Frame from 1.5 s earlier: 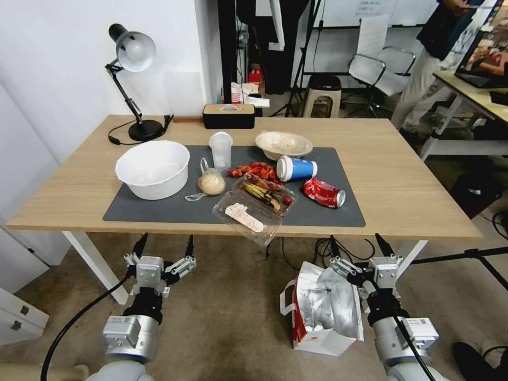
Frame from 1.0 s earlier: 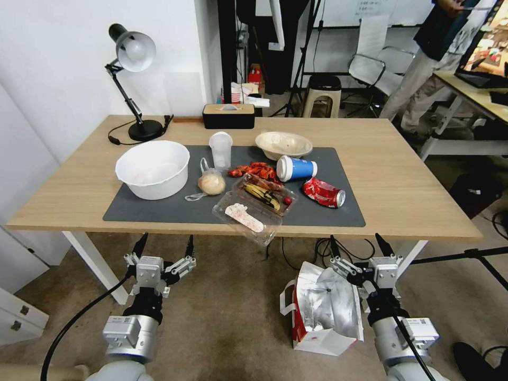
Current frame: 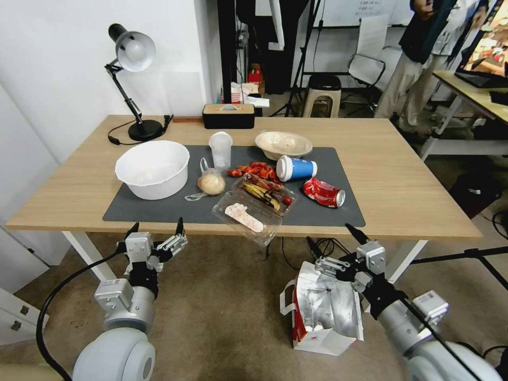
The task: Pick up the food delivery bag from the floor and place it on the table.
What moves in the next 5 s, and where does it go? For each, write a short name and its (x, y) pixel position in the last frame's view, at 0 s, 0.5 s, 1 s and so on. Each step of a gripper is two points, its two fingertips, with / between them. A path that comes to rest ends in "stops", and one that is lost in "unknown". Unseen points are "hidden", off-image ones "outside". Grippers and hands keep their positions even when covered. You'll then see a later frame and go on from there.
red and white delivery bag: (325, 308) (325, 308) (325, 308) (325, 308) (325, 308) (326, 308) (327, 306) (329, 304) (330, 302) (332, 300) (333, 298)
crushed red soda can: (324, 193) (324, 193) (324, 193) (324, 193) (324, 193) (324, 191) (326, 186) (328, 181) (330, 175) (331, 169) (333, 162)
robot's right gripper: (341, 225)/(304, 239) (340, 219)/(307, 237) (346, 223)/(312, 239) (343, 225)/(309, 242) (341, 225)/(307, 243) (340, 224)/(306, 241) (344, 222)/(309, 239) (347, 221)/(311, 237) (356, 221)/(319, 232) (364, 228)/(326, 237) (364, 232)/(327, 241)

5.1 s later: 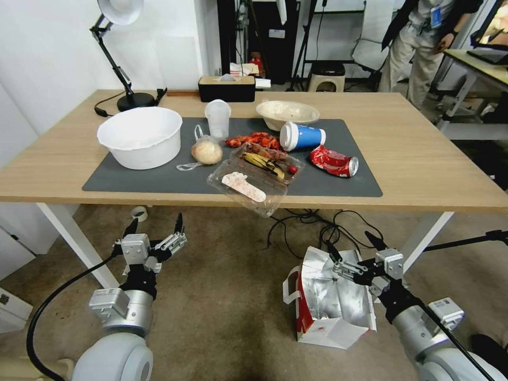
red and white delivery bag: (333, 298) (335, 296) (336, 294) (337, 291) (338, 289) (339, 287) (341, 285) (342, 282) (344, 279) (345, 277) (347, 275)
crushed red soda can: (333, 161) (335, 155) (337, 149) (340, 141) (342, 134) (345, 127) (347, 119) (350, 111) (352, 101) (356, 92) (358, 82)

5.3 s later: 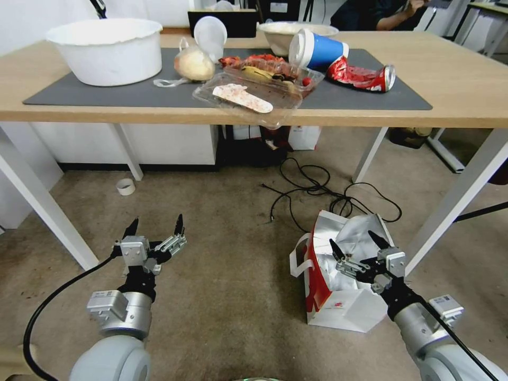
red and white delivery bag: (348, 273) (352, 269) (352, 269) (352, 269) (352, 269) (352, 269) (352, 269) (354, 269) (352, 268) (340, 267) (328, 268)
crushed red soda can: (360, 75) (364, 64) stops
robot's left gripper: (138, 219)/(180, 215) (138, 219)/(180, 215) (137, 218)/(180, 213) (136, 220)/(179, 216) (139, 220)/(182, 217) (137, 220)/(180, 216) (135, 218)/(179, 214) (134, 218)/(178, 214) (130, 216)/(174, 212) (128, 214)/(173, 211) (124, 212)/(171, 209)
robot's right gripper: (368, 232)/(330, 240) (369, 232)/(331, 240) (372, 233)/(335, 241) (408, 232)/(372, 239) (421, 238)/(387, 243) (405, 245)/(373, 252) (401, 251)/(376, 256) (392, 255)/(383, 257) (381, 254)/(381, 254) (360, 239)/(360, 239) (339, 231)/(339, 231)

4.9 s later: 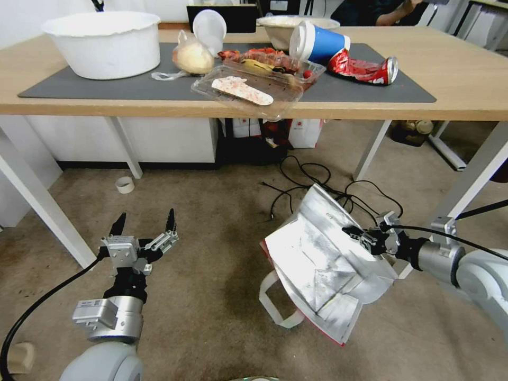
red and white delivery bag: (328, 264) (329, 287) (329, 291) (331, 292) (330, 289) (330, 291) (330, 296) (328, 300) (328, 302) stops
crushed red soda can: (362, 67) (362, 67) (362, 67) (362, 69) (359, 77) (356, 87) (353, 97) (350, 107) (348, 116) (345, 124) (342, 133)
robot's left gripper: (125, 213)/(171, 210) (122, 209)/(170, 206) (123, 208)/(170, 206) (125, 208)/(172, 206) (129, 210)/(176, 209) (132, 209)/(178, 209) stops
robot's right gripper: (343, 230)/(343, 230) (337, 234)/(337, 235) (337, 241)/(337, 241) (337, 241)/(337, 242) (337, 241)/(337, 242) (336, 245)/(336, 245) (336, 244)/(336, 245) (337, 251)/(337, 251) (336, 253)/(336, 253) stops

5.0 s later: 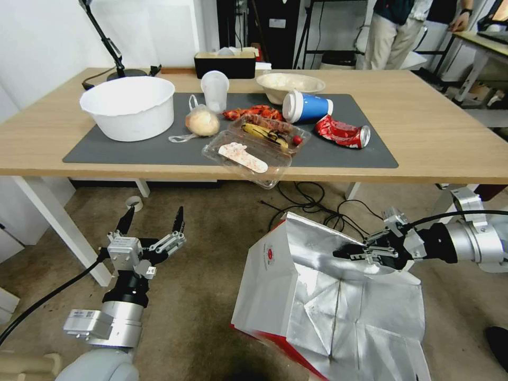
crushed red soda can: (342, 133) (340, 139) (338, 146) (336, 153) (334, 160) (332, 166) (330, 172) (328, 178) stops

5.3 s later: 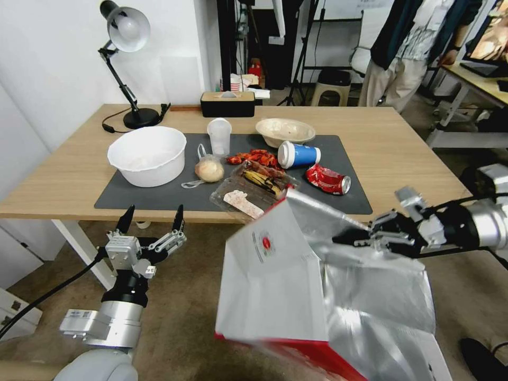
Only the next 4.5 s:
red and white delivery bag: (328, 295) (327, 238) (358, 159) (398, 98) (426, 97) (434, 119) (429, 116) (416, 116) (403, 121) (402, 117)
crushed red soda can: (328, 179) hidden hidden hidden (328, 179) (328, 179) (328, 179) (322, 181) (312, 183) (312, 183)
robot's left gripper: (134, 206)/(181, 206) (135, 207)/(181, 206) (137, 208)/(182, 207) (142, 210)/(186, 209) (144, 211)/(188, 211) (145, 213)/(190, 213) (142, 212)/(188, 213) stops
robot's right gripper: (337, 239)/(337, 239) (355, 180)/(355, 180) (396, 102)/(396, 102) (482, 35)/(482, 35) (507, 51)/(507, 51) (491, 98)/(491, 98) (463, 101)/(463, 100) (460, 87)/(460, 87) (448, 106)/(448, 106) (448, 112)/(448, 112)

